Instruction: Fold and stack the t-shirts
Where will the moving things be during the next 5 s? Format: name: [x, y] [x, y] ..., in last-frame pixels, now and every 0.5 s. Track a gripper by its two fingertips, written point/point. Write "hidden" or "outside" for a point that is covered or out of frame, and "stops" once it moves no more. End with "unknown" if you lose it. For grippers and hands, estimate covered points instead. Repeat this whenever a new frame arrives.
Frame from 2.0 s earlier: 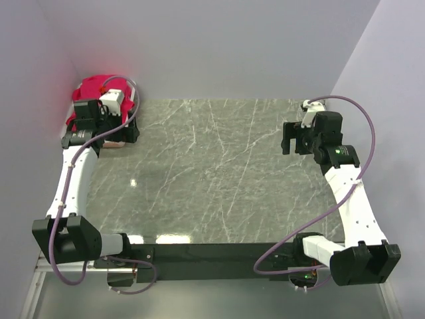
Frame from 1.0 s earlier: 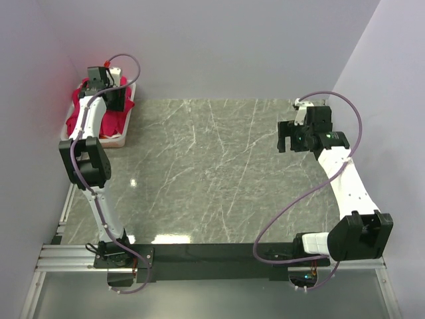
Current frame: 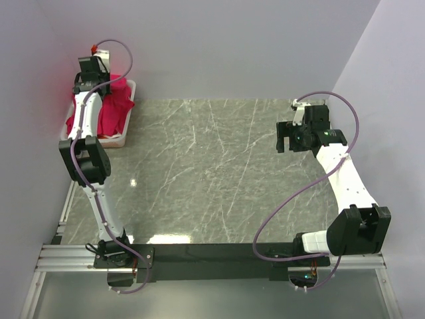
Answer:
red t-shirt: [102, 106] [123, 106] [155, 110] [193, 144] [208, 163] [209, 164] [209, 164] [213, 161] [220, 156] stops
robot's left gripper: [103, 88]/[103, 88] [98, 22]/[98, 22] outside [190, 57]/[190, 57] [171, 94]/[183, 94] [165, 167]/[176, 170] [173, 179]/[177, 180] [163, 155]/[163, 155] [162, 125]/[165, 126] [159, 130]/[169, 132] [184, 162]/[191, 165]
robot's right gripper: [278, 147]/[299, 145] [277, 146]/[298, 144] [276, 146]/[297, 143] [273, 146]/[294, 144] [264, 157]/[280, 154] [237, 169]/[250, 166] [233, 168]/[236, 168] [271, 160]/[271, 160] [266, 192]/[266, 192] [253, 166]/[258, 164] [240, 145]/[242, 145]

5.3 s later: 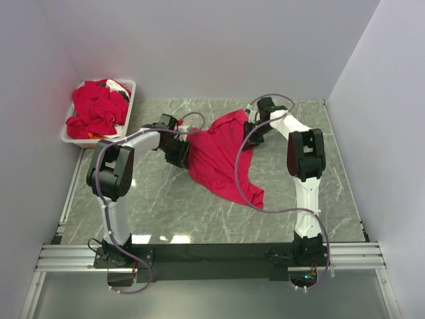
red t-shirt: [222, 158] [222, 165] [229, 170] [228, 170] [228, 170] [228, 170] [230, 171] [225, 180] [224, 186] [223, 192] [223, 194]
robot's left gripper: [182, 166]/[188, 168] [156, 139]/[165, 139] [188, 164]/[196, 168] [182, 164]/[190, 166] [168, 152]/[177, 155] [189, 173]/[197, 178] [188, 173]/[190, 174] [161, 175]/[161, 175] [160, 145]/[168, 149] [169, 138]/[180, 142] [180, 134]/[193, 139]
robot's right gripper: [242, 150]/[244, 150] [248, 188]/[249, 188] [255, 151]/[257, 151] [263, 174]/[264, 174] [257, 180]/[260, 180] [247, 144]/[259, 142] [252, 154]/[252, 154] [288, 193]/[288, 193] [291, 148]/[300, 146] [262, 155]/[271, 152] [261, 168]/[265, 167]

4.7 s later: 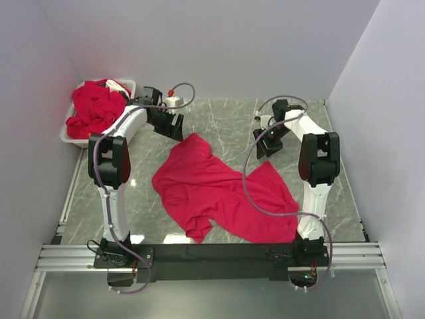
red t-shirt: [223, 194] [223, 194] [231, 189] [231, 191] [232, 202] [232, 202] [232, 202] [232, 201] [228, 133] [226, 126] [223, 119]
robot's left gripper: [171, 136]/[183, 140] [185, 134]/[198, 139] [195, 131]/[195, 131] [187, 137]/[187, 137] [160, 193]/[159, 201] [172, 152]/[176, 157] [176, 158]/[181, 161] [178, 160]/[178, 160] [134, 60]/[134, 60] [125, 61]/[125, 61] [96, 29]/[96, 29]
robot's right gripper: [258, 159]/[266, 156] [264, 169]/[264, 169] [292, 155]/[292, 155] [293, 159]/[293, 159] [296, 174]/[296, 174] [294, 175]/[294, 175] [294, 175]/[294, 175] [294, 173]/[294, 173] [321, 92]/[321, 92] [332, 89]/[332, 89] [350, 55]/[350, 55]

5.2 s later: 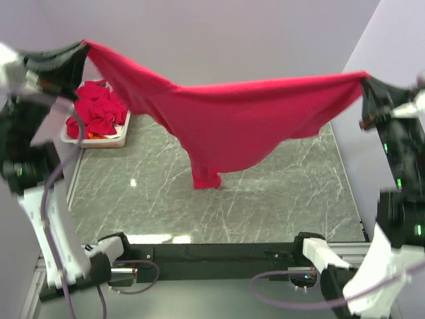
red t-shirt: [222, 116] [222, 145] [221, 174] [222, 183] [222, 179] [222, 179] [222, 179] [218, 185] stops
robot's left gripper: [86, 41]/[86, 41] [27, 63]/[27, 63] [113, 71]/[113, 71] [172, 100]/[172, 100] [169, 97]/[179, 101] [165, 129]/[168, 130] [160, 162]/[163, 162] [148, 152]/[155, 154] [168, 103]/[180, 106] [172, 108]/[182, 112] [179, 115]/[187, 119]
robot's right gripper: [366, 71]/[366, 71] [411, 101]/[411, 101] [320, 110]/[320, 110] [287, 128]/[287, 128] [285, 117]/[298, 114] [284, 150]/[289, 149] [282, 177]/[285, 176] [275, 191]/[280, 188] [269, 156]/[275, 155] stops

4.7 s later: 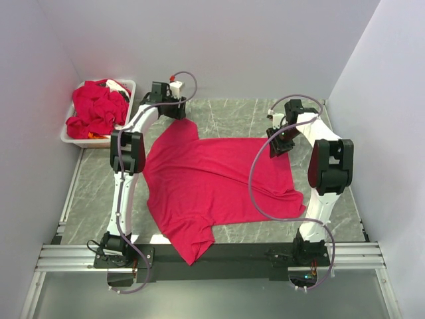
robot's left gripper: [175, 113]/[186, 116] [180, 117]/[184, 119] [180, 114]/[180, 114] [176, 169]/[177, 171] [176, 147]/[179, 154] [184, 150]/[189, 156] [187, 158]/[187, 158] [187, 112]/[189, 114] [173, 104]/[185, 114] [168, 129]/[177, 131] [174, 139]/[180, 139]
robot's right gripper: [271, 157]/[276, 156] [272, 157]/[277, 156] [274, 156]/[279, 155] [274, 156]/[279, 155] [275, 152]/[281, 151] [276, 147]/[282, 145] stops

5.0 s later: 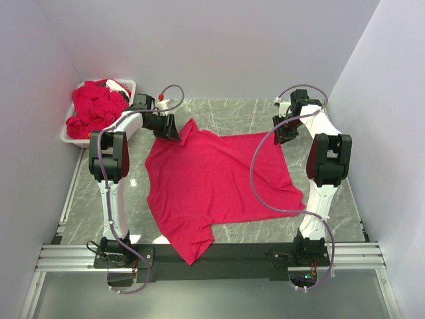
red t-shirt: [218, 184] [218, 183] [217, 182] [217, 181] [217, 179] [216, 175] [212, 168] [212, 168] [212, 167] [212, 162] [212, 157]
robot's left gripper: [174, 139]/[180, 139] [171, 120]/[171, 120] [154, 114]/[163, 119] [160, 115]/[168, 117] [163, 145]/[170, 146] [159, 137]/[167, 138] [156, 129]/[168, 131] [157, 145]/[165, 149] [153, 175]/[159, 179] [154, 155]/[163, 158] [167, 171]/[174, 180]
robot's right gripper: [275, 144]/[280, 143] [275, 144]/[279, 143] [274, 140]/[277, 139] [263, 137]/[264, 137] [270, 133]/[271, 133] [280, 130]/[283, 130] [278, 126]/[286, 125] [280, 140]/[285, 139] [277, 176]/[279, 176] [274, 145]/[281, 145] [277, 168]/[282, 167]

